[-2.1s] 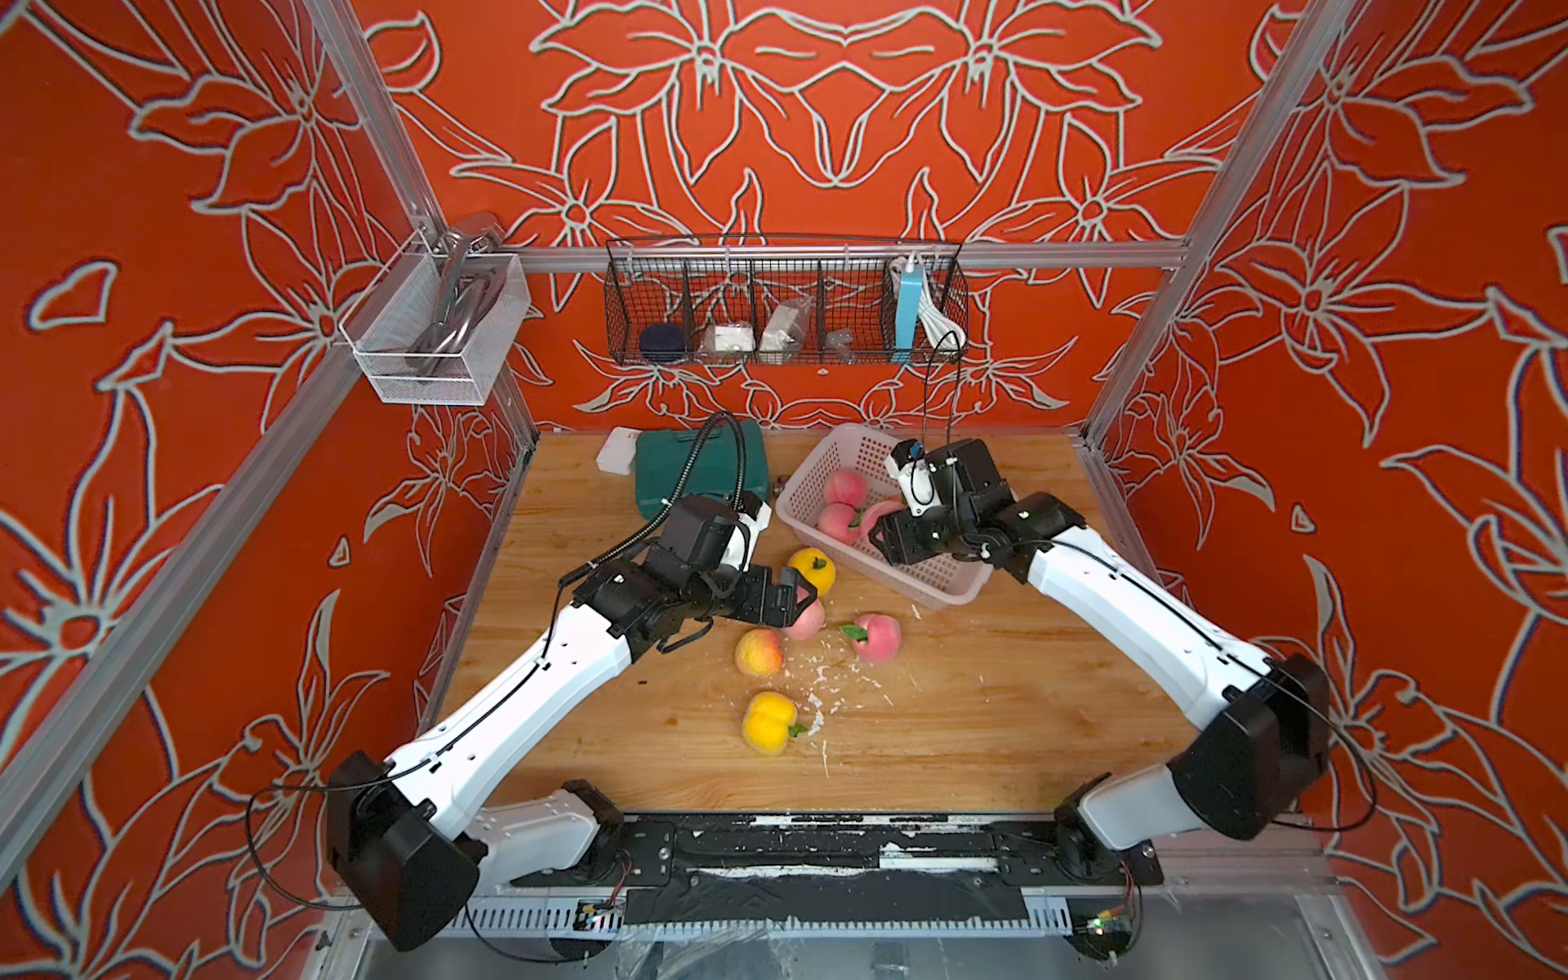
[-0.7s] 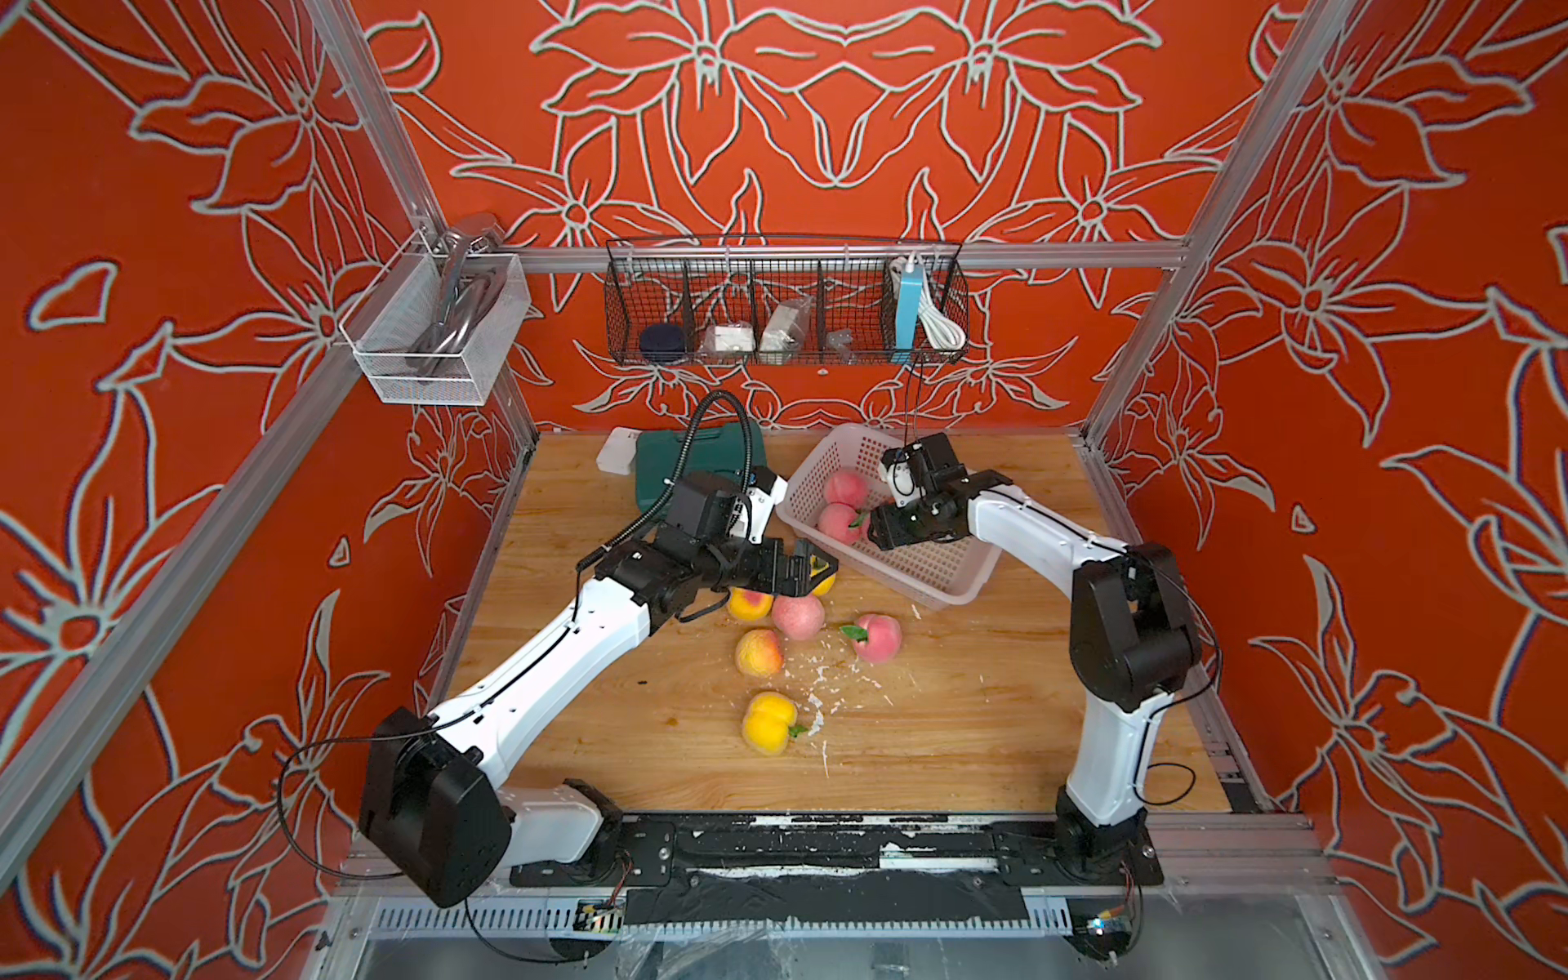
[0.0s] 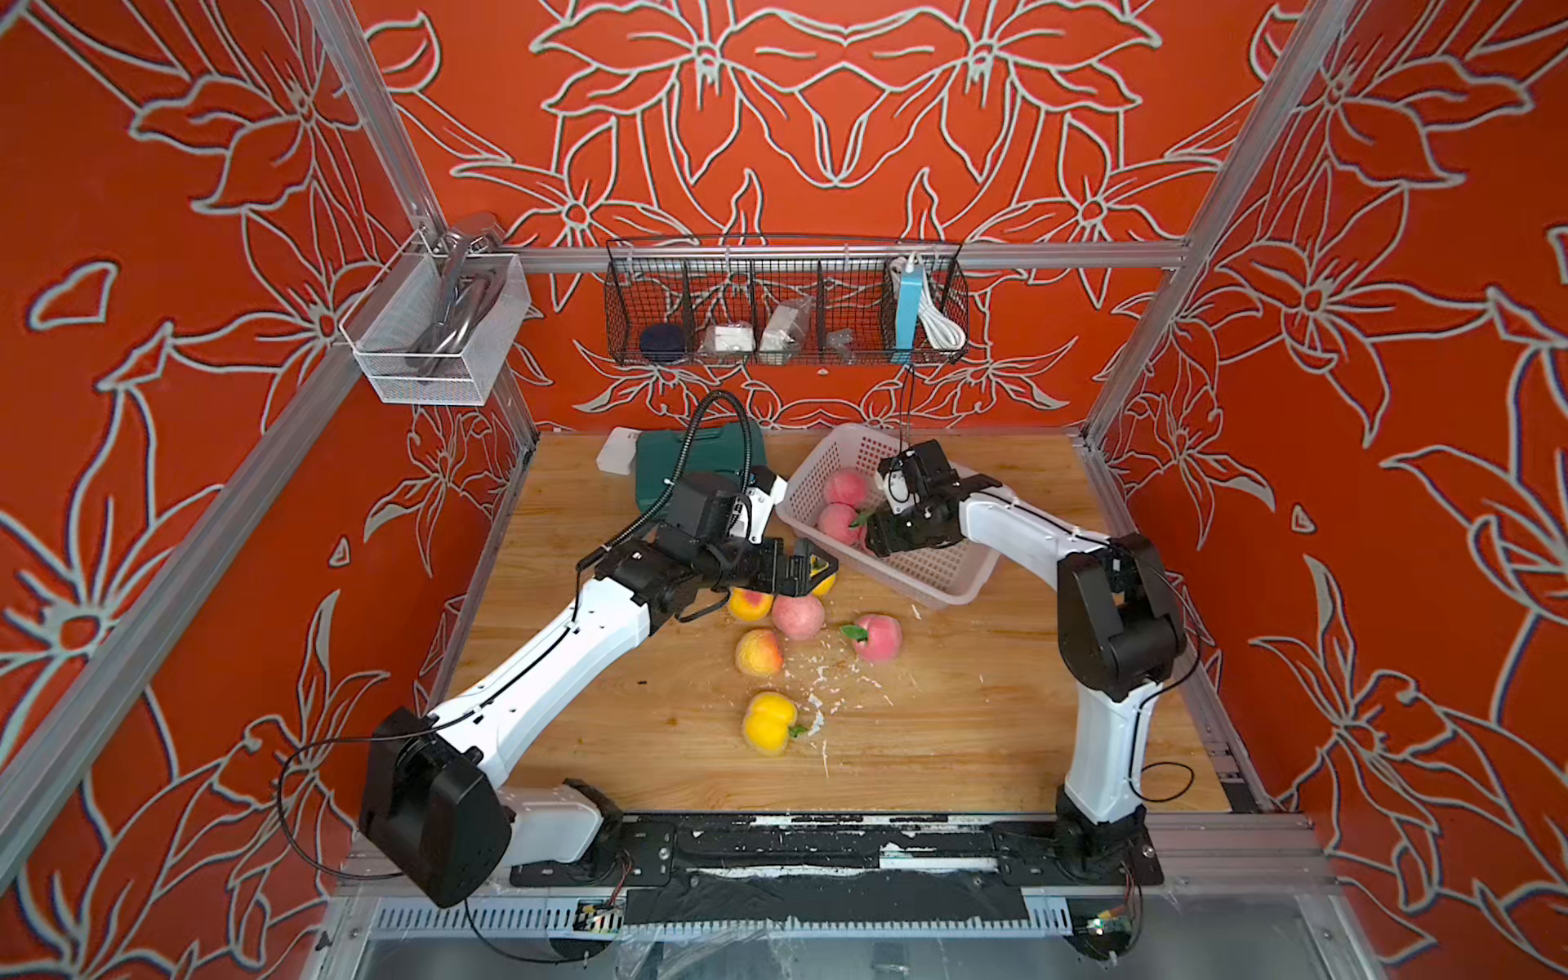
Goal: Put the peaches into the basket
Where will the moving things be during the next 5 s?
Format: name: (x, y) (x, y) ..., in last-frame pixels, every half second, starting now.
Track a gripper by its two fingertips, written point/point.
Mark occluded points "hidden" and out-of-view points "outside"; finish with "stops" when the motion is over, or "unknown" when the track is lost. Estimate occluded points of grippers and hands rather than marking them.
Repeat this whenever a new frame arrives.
left gripper: (838, 561)/(833, 573) (836, 559)/(831, 573) (828, 566)/(823, 579) (810, 595)/(805, 607) (799, 625)/(794, 638) (807, 650)/(802, 662) (814, 668)/(809, 680) (819, 663)/(814, 676) (821, 661)/(816, 674) (828, 652)/(822, 664) (850, 615)/(843, 628)
right gripper: (867, 524)/(882, 556) (865, 524)/(882, 556) (865, 520)/(882, 552) (862, 551)/(882, 585) (858, 587)/(880, 622) (854, 612)/(874, 649) (849, 633)/(868, 672) (842, 634)/(861, 672) (839, 630)/(858, 666) (845, 610)/(862, 644) (870, 554)/(886, 588)

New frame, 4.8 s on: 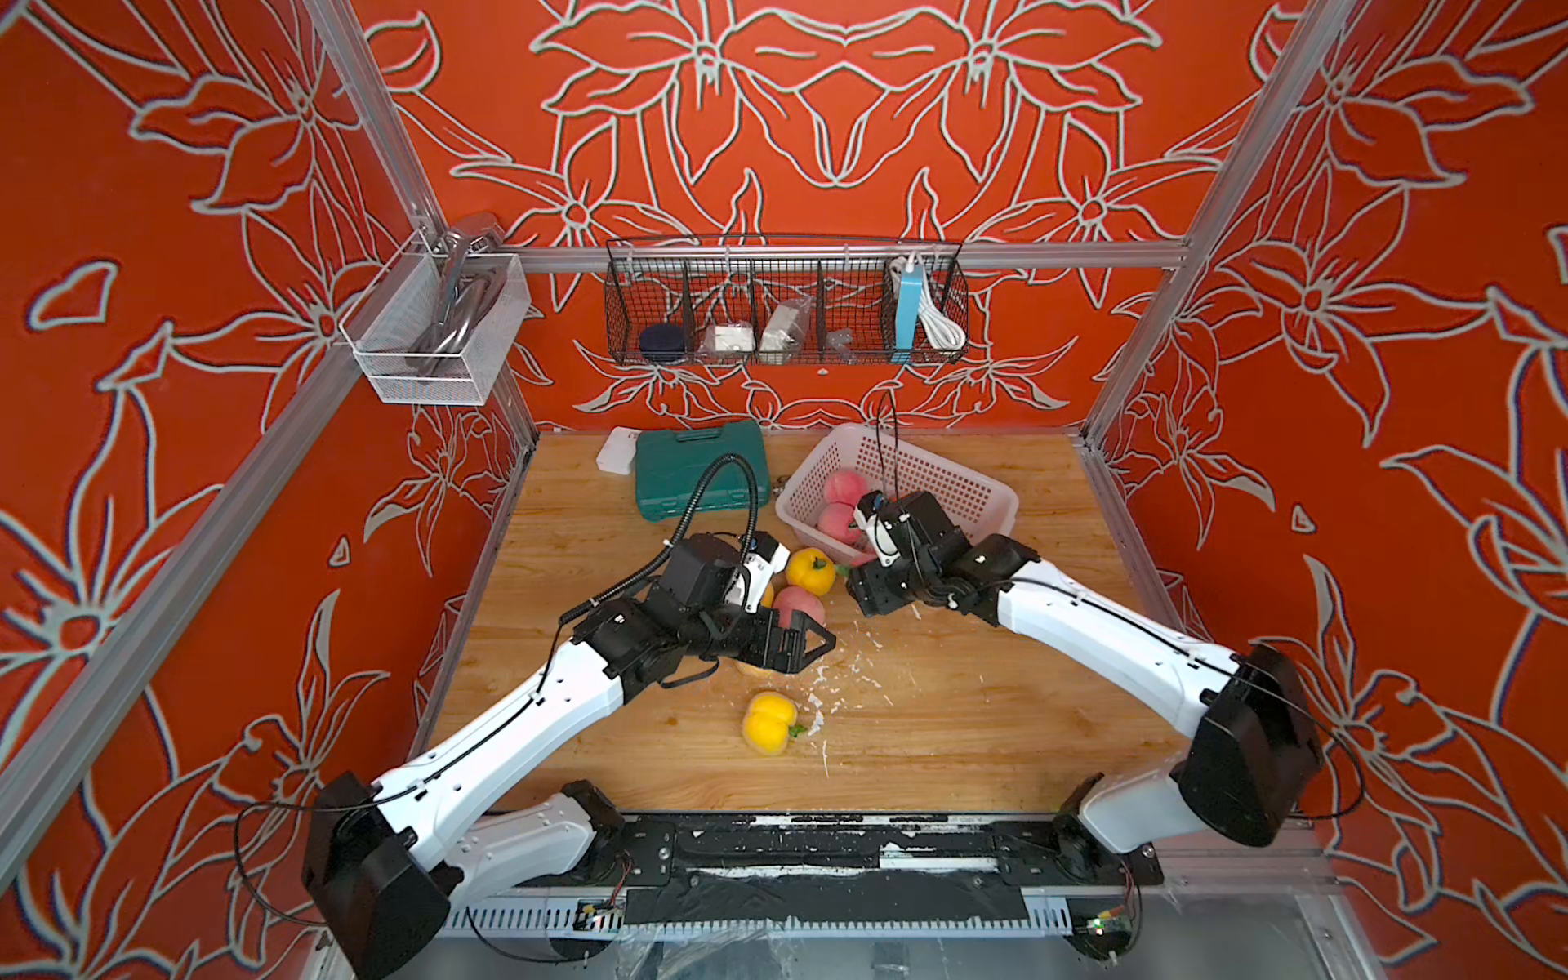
left gripper: (838, 637)/(831, 649) (867, 583)/(862, 595) (882, 573)/(875, 586) (877, 568)/(871, 580) (875, 566)/(870, 578) (875, 566)/(870, 578) (872, 566)/(867, 578) (843, 588)/(835, 600) (801, 639)/(796, 652) (784, 669)/(779, 681) (784, 676)/(779, 688)
right gripper: (848, 581)/(865, 615) (904, 514)/(919, 549) (926, 507)/(938, 541) (923, 505)/(935, 540) (921, 506)/(933, 540) (919, 512)/(931, 546) (916, 512)/(931, 546) (926, 497)/(941, 534) (897, 544)/(919, 581) (848, 647)/(885, 684) (799, 720)/(845, 752)

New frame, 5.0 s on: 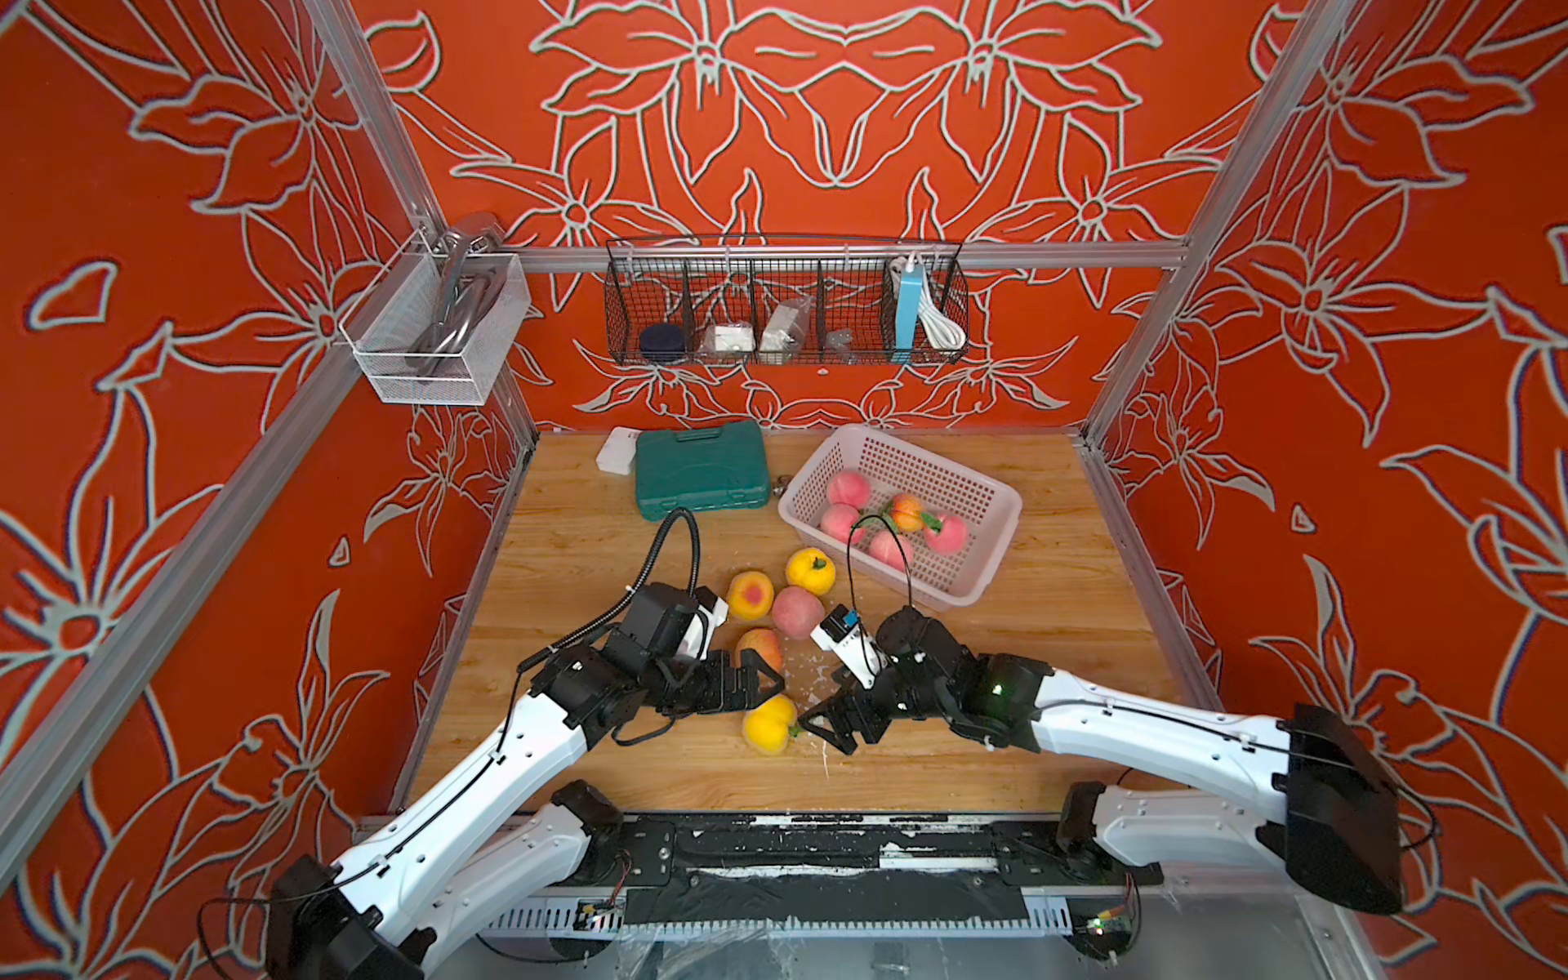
yellow peach with leaf: (772, 720) (772, 720) (772, 720) (772, 720) (774, 715) (788, 699) (851, 634) (897, 584) (943, 534) (945, 552) (946, 562)
left gripper: (784, 676)/(779, 688) (769, 681)/(764, 693) (762, 688)/(757, 701) (759, 683)/(754, 695) (758, 679)/(753, 691) (762, 667)/(757, 679) (775, 648)/(770, 659) (789, 625)/(784, 636) (804, 603)/(799, 612) (825, 599)/(820, 611) (833, 595)/(828, 608)
right gripper: (799, 720)/(845, 752) (772, 737)/(818, 769) (755, 735)/(799, 764) (748, 732)/(789, 761) (753, 728)/(793, 758) (771, 718)/(814, 748) (829, 645)/(867, 679) (874, 586)/(903, 620) (919, 527)/(938, 561) (921, 538)/(938, 571) (918, 544)/(935, 576)

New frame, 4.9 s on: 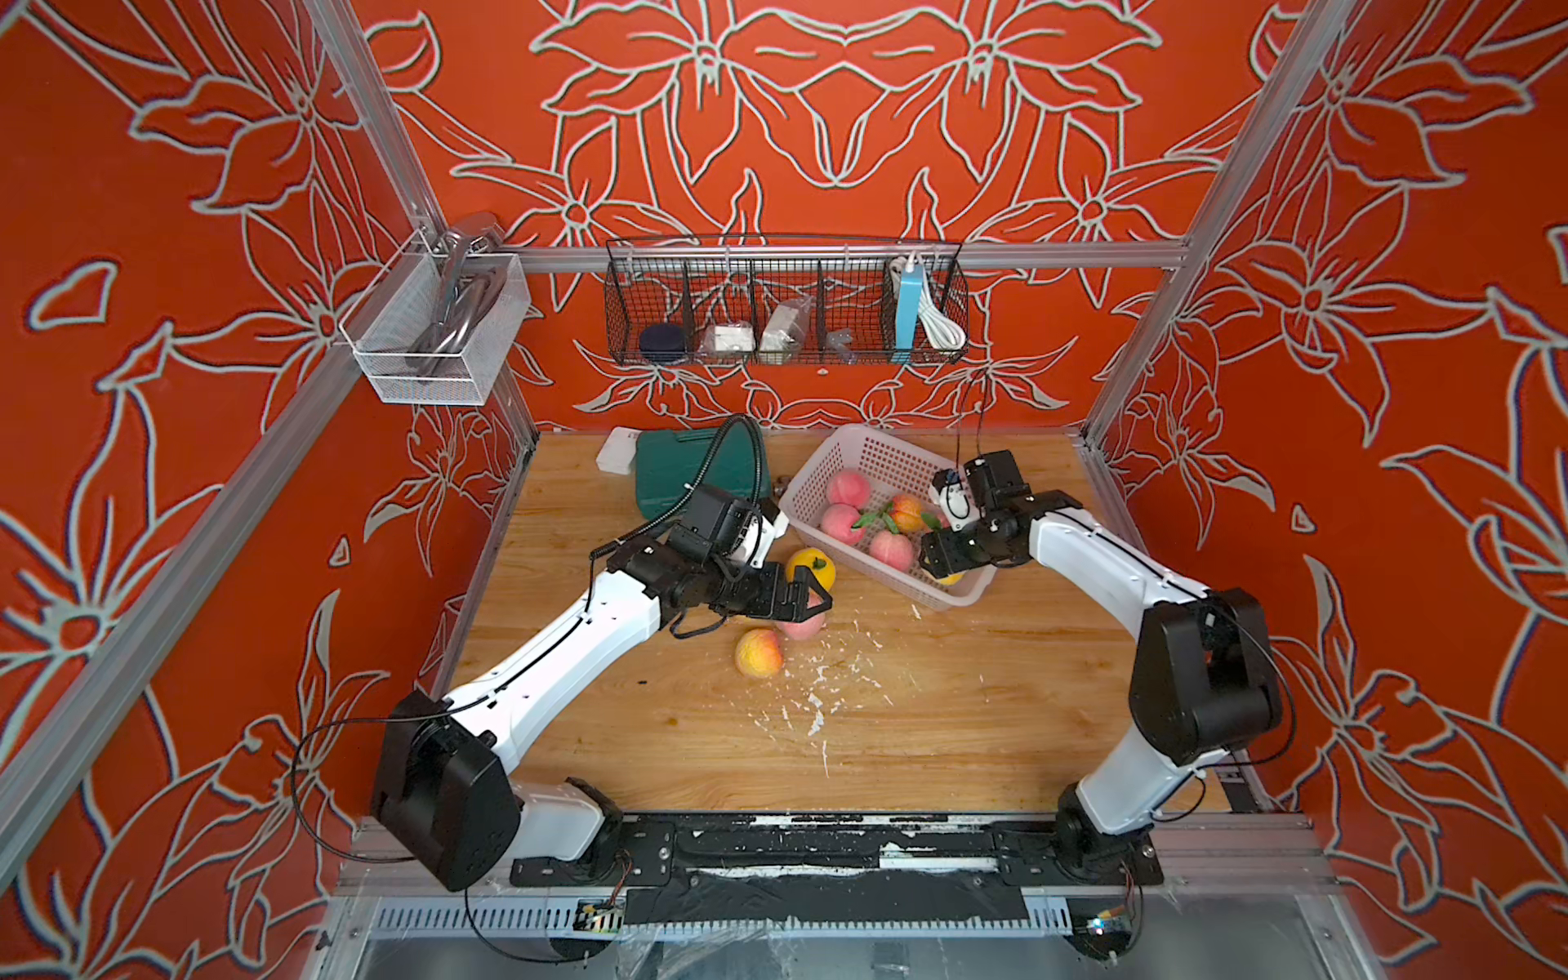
left gripper: (833, 595)/(828, 608) (833, 595)/(828, 608) (828, 600)/(823, 612) (823, 600)/(818, 612) (822, 601)/(817, 613) (815, 607)/(810, 619) (799, 625)/(795, 637) (791, 637)/(786, 649) (784, 648)/(779, 660) stops
right gripper: (919, 544)/(936, 576) (916, 544)/(933, 576) (916, 544)/(933, 576) (916, 544)/(933, 576) (917, 540)/(934, 575) (916, 536)/(934, 573) (887, 550)/(910, 586) (839, 579)/(866, 612) (798, 604)/(826, 633) (784, 608)/(811, 635) (778, 608)/(805, 635)

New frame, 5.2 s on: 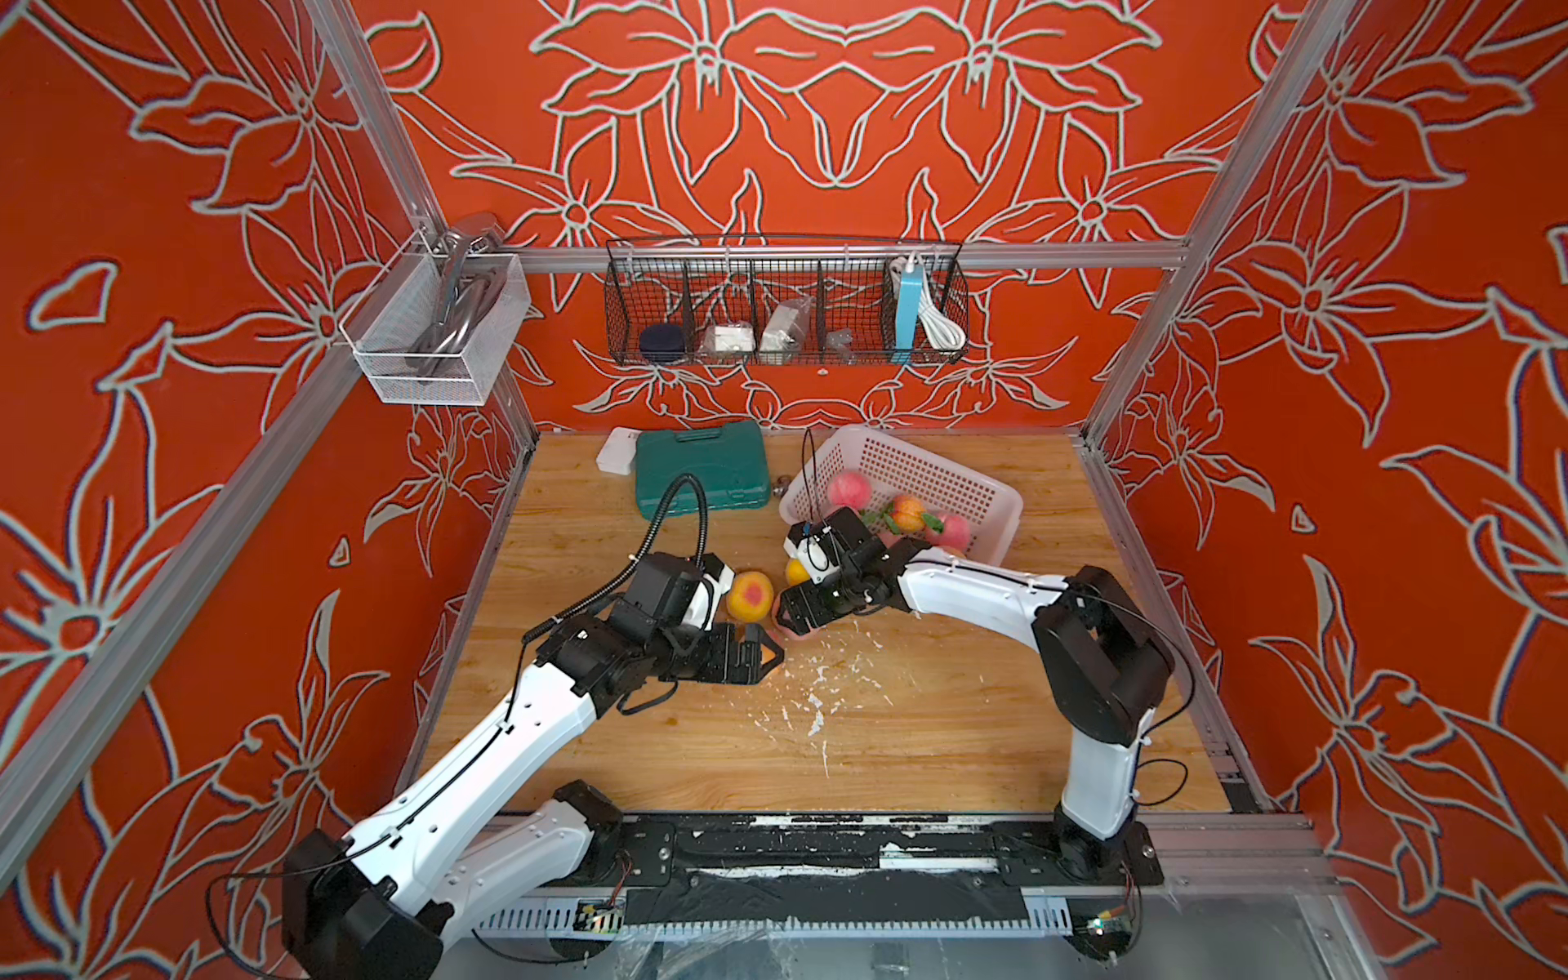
pale pink peach: (799, 615) (799, 615) (800, 613) (811, 607) (833, 583) (878, 534) (893, 500) (902, 485) hidden hidden hidden
left gripper: (784, 652)/(779, 664) (786, 650)/(781, 662) (787, 649)/(781, 661) (788, 647)/(783, 659) (796, 633)/(791, 645) (809, 612)/(804, 625) (822, 587)/(817, 599) (816, 560)/(811, 572) stops
right gripper: (777, 608)/(804, 635) (777, 610)/(802, 635) (778, 612)/(803, 636) (790, 610)/(817, 635) (816, 589)/(842, 616) (857, 539)/(881, 566) (869, 500)/(889, 527) (881, 476)/(898, 503) (882, 464)/(897, 491) stops

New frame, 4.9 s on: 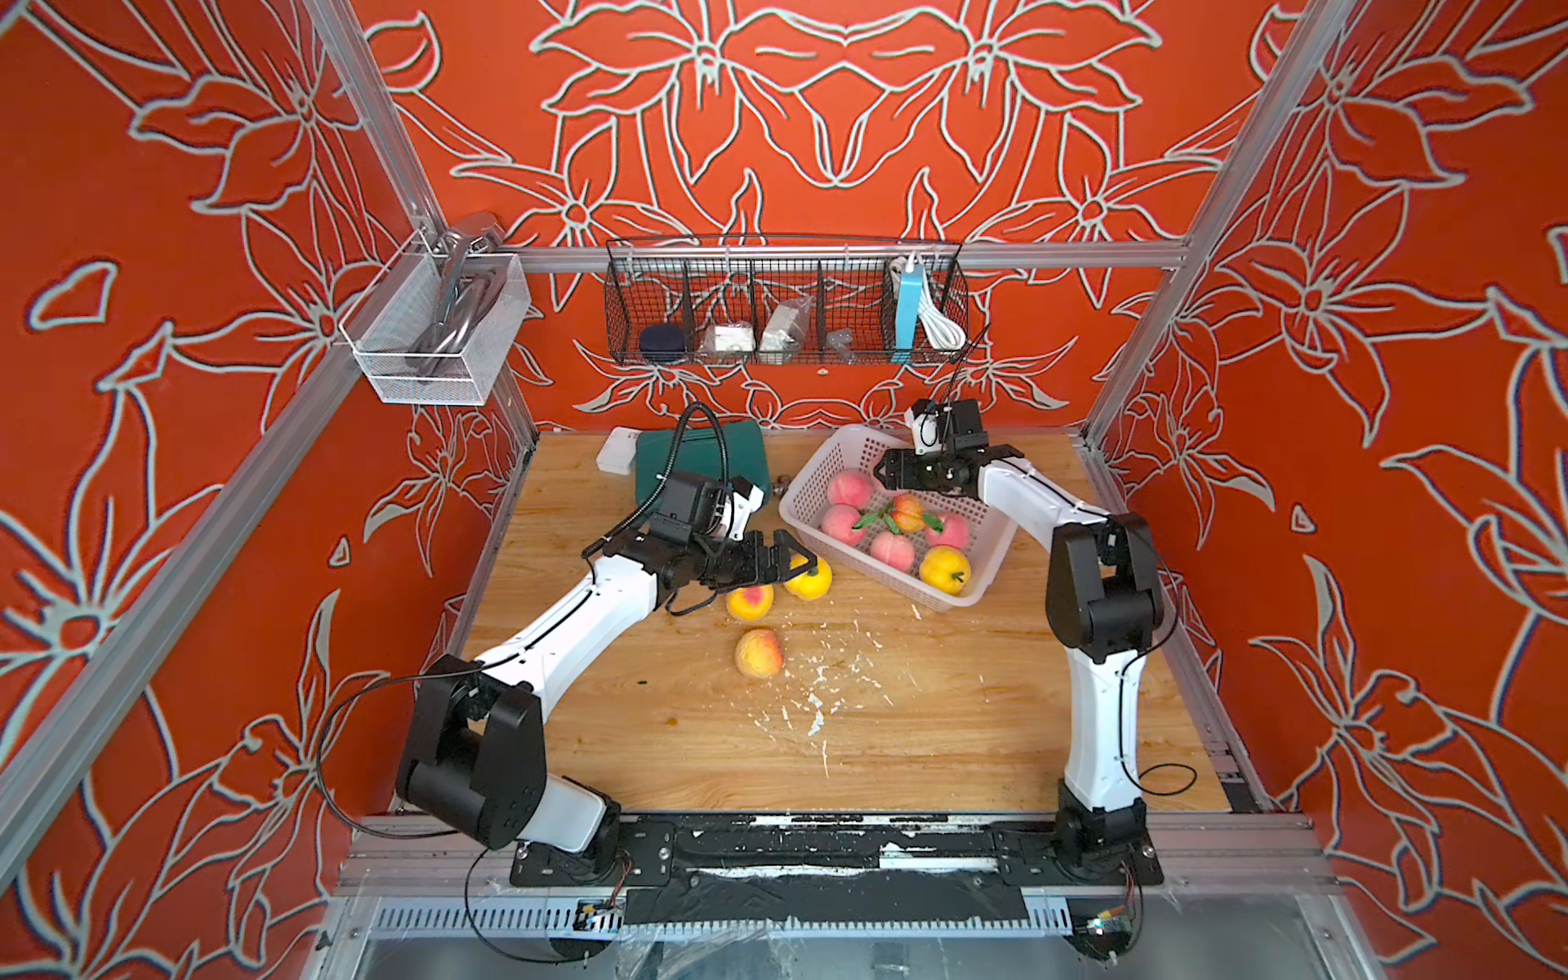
left gripper: (816, 554)/(811, 566) (811, 551)/(806, 563) (798, 565)/(793, 578) (780, 595)/(775, 607) (770, 615)/(765, 627) stops
right gripper: (872, 463)/(887, 490) (872, 465)/(887, 492) (874, 479)/(891, 508) (850, 512)/(871, 544) (811, 546)/(835, 577) (795, 558)/(819, 590) (789, 561)/(814, 593) (796, 561)/(816, 593) stops

